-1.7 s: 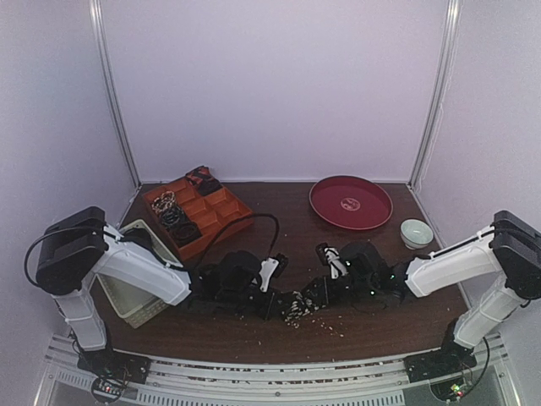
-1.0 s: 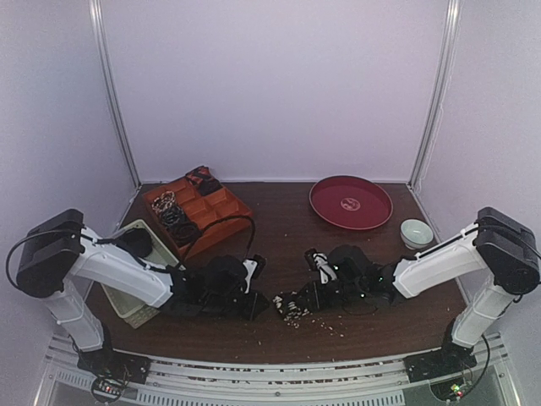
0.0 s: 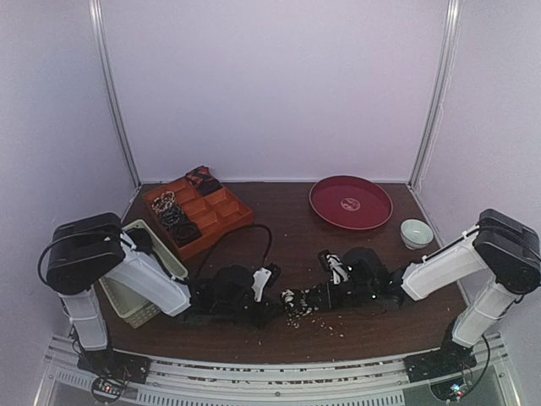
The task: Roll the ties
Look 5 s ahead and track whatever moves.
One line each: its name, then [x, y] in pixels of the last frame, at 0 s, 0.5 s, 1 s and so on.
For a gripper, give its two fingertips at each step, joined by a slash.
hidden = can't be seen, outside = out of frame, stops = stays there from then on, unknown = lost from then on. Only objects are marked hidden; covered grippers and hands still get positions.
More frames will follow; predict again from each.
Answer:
black tie with white floral pattern: [298, 303] [304, 299] [309, 296] [316, 293] [325, 290] [332, 287] [334, 286] [325, 292] [309, 306] [312, 305] [314, 305]
left gripper: [286, 311]/[286, 305] [293, 305]/[293, 299] [299, 301]/[299, 296] [306, 298]/[306, 293] [315, 294]/[315, 289] [321, 291]/[321, 286] [322, 289]/[322, 284] [296, 287]/[296, 284] [280, 309]/[282, 299] [297, 322]/[306, 298] [307, 321]/[319, 297]
right gripper: [304, 302]/[303, 294] [310, 300]/[309, 292] [315, 298]/[314, 290] [322, 294]/[321, 286] [329, 287]/[327, 279] [330, 283]/[329, 275] [330, 285]/[328, 277] [324, 290]/[322, 283] [310, 302]/[309, 294] [317, 302]/[316, 295] [319, 303]/[318, 296]

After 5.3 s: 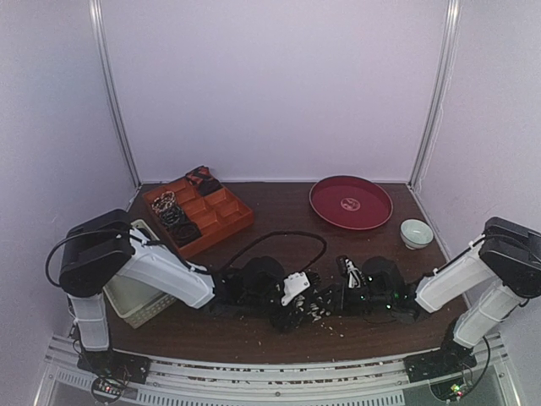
left gripper: [307, 321]/[319, 297] [305, 320]/[318, 298] [303, 319]/[318, 299] [296, 318]/[306, 299] [284, 314]/[287, 304] [283, 310]/[282, 305] [289, 309]/[289, 305] [297, 309]/[297, 304] [304, 306]/[304, 301] [310, 302]/[310, 297] [313, 300]/[313, 295]
right gripper: [320, 304]/[319, 296] [320, 304]/[319, 296] [321, 303]/[320, 295] [321, 302]/[320, 294] [320, 303]/[320, 295] [321, 304]/[320, 297] [321, 304]/[320, 296] [322, 303]/[321, 296] [325, 303]/[324, 295] [328, 302]/[327, 295] [331, 301]/[331, 294]

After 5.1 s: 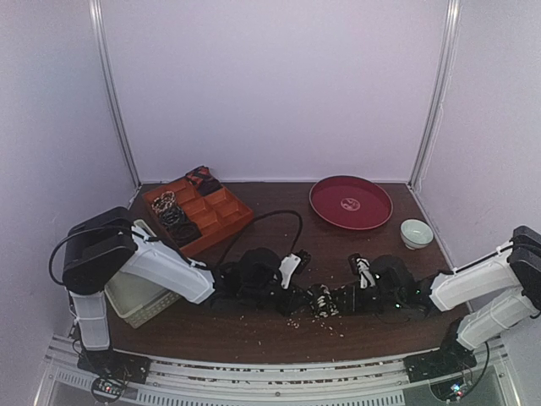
black tie with white floral pattern: [324, 302] [327, 301] [325, 301] [321, 303] [321, 303] [326, 302] [334, 301] [341, 301] stops
left gripper: [314, 299]/[314, 294] [315, 299]/[315, 294] [315, 299]/[315, 294] [312, 300]/[312, 295] [314, 300]/[314, 295] [321, 298]/[321, 293] [326, 296]/[326, 291] [332, 295]/[332, 290] [330, 302]/[331, 292] [327, 311]/[336, 293] [329, 318]/[342, 295]
right gripper: [332, 301]/[331, 293] [336, 298]/[335, 291] [333, 299]/[332, 292] [327, 301]/[326, 294] [328, 302]/[328, 295] [334, 303]/[333, 295] [340, 298]/[339, 291] [345, 296]/[344, 288] [347, 298]/[346, 290] [350, 299]/[349, 291] [351, 299]/[351, 292]

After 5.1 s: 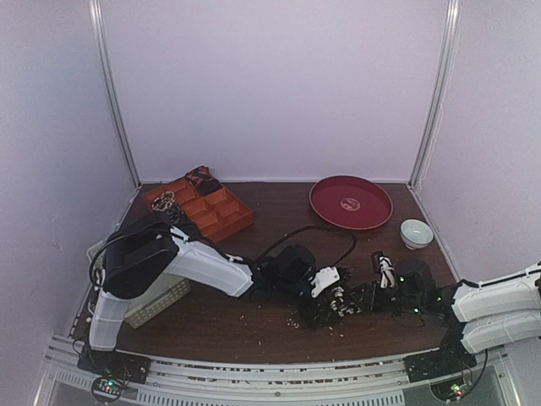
black tie with white floral pattern: [342, 302] [340, 303] [340, 304] [341, 304] [341, 306] [334, 309] [319, 317] stops
left gripper: [330, 319]/[343, 296] [330, 316]/[341, 297] [326, 320]/[340, 299] [330, 317]/[342, 298] [332, 316]/[344, 298] [320, 321]/[333, 302] [294, 310]/[295, 304] [300, 322]/[300, 315] [307, 321]/[307, 315] [309, 320]/[309, 314] [304, 318]/[304, 312]
right gripper: [352, 299]/[351, 292] [350, 300]/[349, 293] [347, 302]/[347, 294] [348, 302]/[347, 294] [346, 303]/[345, 296] [340, 305]/[339, 298] [323, 314]/[322, 306] [325, 314]/[324, 306] [328, 312]/[327, 304] [328, 312]/[327, 304] [323, 313]/[323, 305]

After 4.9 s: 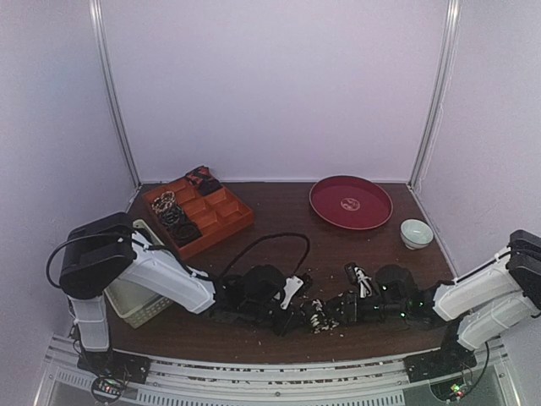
left gripper: [310, 320]/[310, 314] [299, 315]/[299, 309] [304, 314]/[304, 308] [308, 313]/[308, 307] [314, 310]/[314, 305] [311, 309]/[311, 303] [306, 310]/[306, 302] [313, 313]/[312, 301] [319, 315]/[318, 300] [325, 315]/[324, 299] [329, 316]/[328, 300]
right gripper: [328, 311]/[327, 304] [320, 313]/[319, 306] [326, 311]/[325, 303] [330, 304]/[328, 295] [330, 304]/[327, 296] [332, 309]/[330, 301] [335, 312]/[334, 304] [336, 312]/[335, 304] [337, 312]/[336, 304] [339, 312]/[339, 304] [342, 313]/[341, 305]

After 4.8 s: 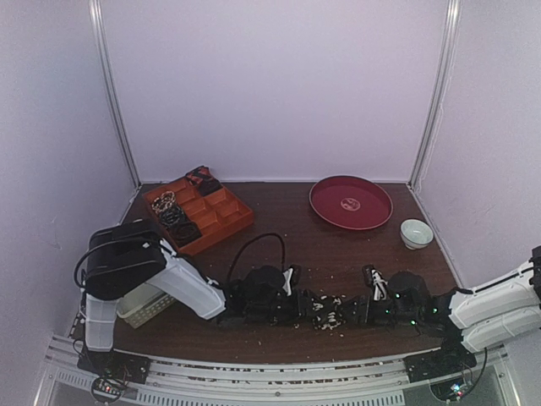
black tie with white floral pattern: [327, 312] [329, 313] [330, 312] [330, 306] [335, 313] [335, 305] [336, 300] [335, 296] stops
left gripper: [327, 315]/[326, 299] [330, 318]/[330, 301] [334, 316]/[333, 300] [336, 313]/[335, 298] [337, 324]/[342, 304] [337, 317]/[341, 296] [339, 311]/[341, 292] [339, 308]/[339, 289] stops
right gripper: [341, 312]/[340, 304] [343, 313]/[342, 305] [347, 311]/[346, 304] [350, 308]/[350, 302] [361, 298]/[359, 293] [354, 299]/[353, 294] [349, 297]/[348, 291] [343, 293]/[342, 286] [344, 287]/[343, 281] [342, 264]/[341, 259] [324, 270]/[323, 265]

